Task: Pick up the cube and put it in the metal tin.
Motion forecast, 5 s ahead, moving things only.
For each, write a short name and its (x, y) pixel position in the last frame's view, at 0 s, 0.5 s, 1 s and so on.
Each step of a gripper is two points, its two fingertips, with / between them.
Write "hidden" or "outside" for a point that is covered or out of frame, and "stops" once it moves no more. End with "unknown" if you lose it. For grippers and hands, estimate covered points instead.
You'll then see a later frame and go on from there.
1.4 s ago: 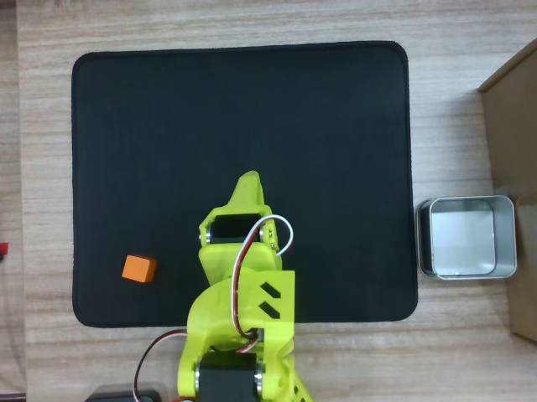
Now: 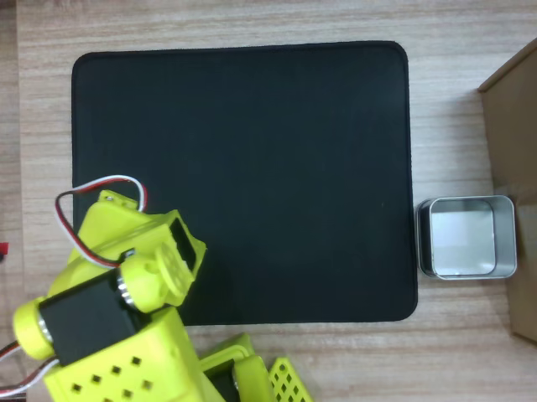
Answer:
orange cube: hidden hidden hidden hidden hidden hidden hidden hidden (198, 192) (249, 196) (335, 202)
brown cardboard box: (517, 189) (517, 189) (518, 192) (519, 197) (521, 203) (523, 209) stops
gripper: (168, 221)/(140, 208) (163, 242)/(119, 233) (170, 249)/(129, 246) (165, 255)/(134, 256) (162, 259)/(120, 263) (167, 275)/(129, 279) (171, 276)/(152, 278) (191, 257)/(178, 255) (202, 209)/(189, 202) (240, 190)/(228, 179) (337, 204)/(329, 189)

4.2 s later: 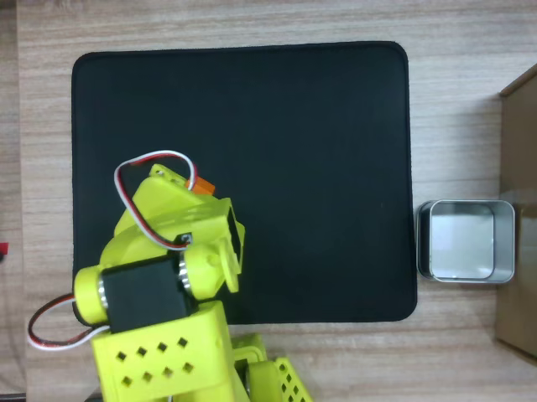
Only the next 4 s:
orange cube: (198, 192) (283, 198) (369, 213) (455, 241) hidden hidden (441, 262) stops
gripper: (206, 197)/(193, 189) (274, 189)/(263, 176) (377, 210)/(370, 195) (473, 249)/(472, 233) (509, 241)/(510, 213) (516, 213)/(523, 184) (400, 124)/(400, 110) (259, 115)/(259, 114) (246, 154)/(246, 154)

